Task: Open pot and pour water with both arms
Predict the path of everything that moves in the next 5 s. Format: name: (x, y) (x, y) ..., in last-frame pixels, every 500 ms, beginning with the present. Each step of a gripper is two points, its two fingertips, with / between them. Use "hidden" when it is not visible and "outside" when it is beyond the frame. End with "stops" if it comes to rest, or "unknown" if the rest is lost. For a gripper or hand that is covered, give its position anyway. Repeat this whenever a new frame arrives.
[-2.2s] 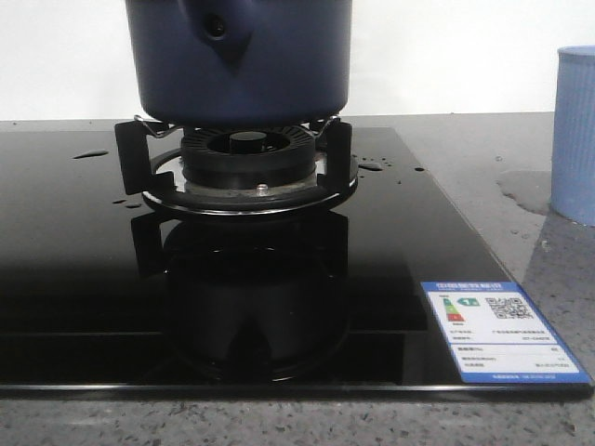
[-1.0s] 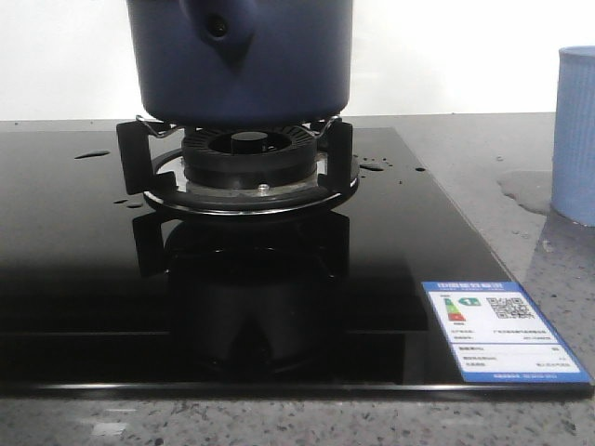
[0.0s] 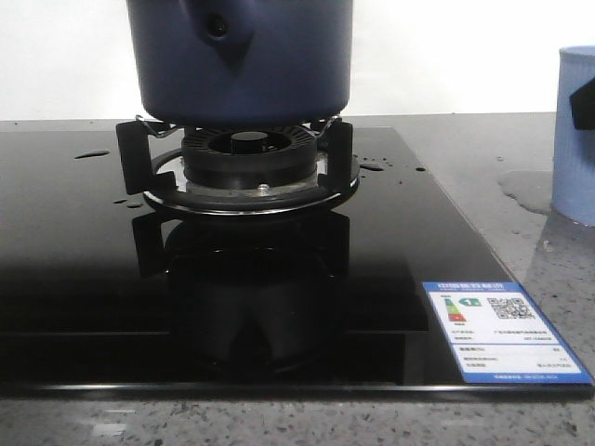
light blue ribbed cup: (578, 137) (582, 136) (575, 83) (556, 6) hidden hidden hidden hidden hidden hidden hidden
right gripper: (573, 113)/(593, 102) (559, 143)/(587, 129) (570, 146)/(591, 135) outside outside outside outside outside outside outside outside

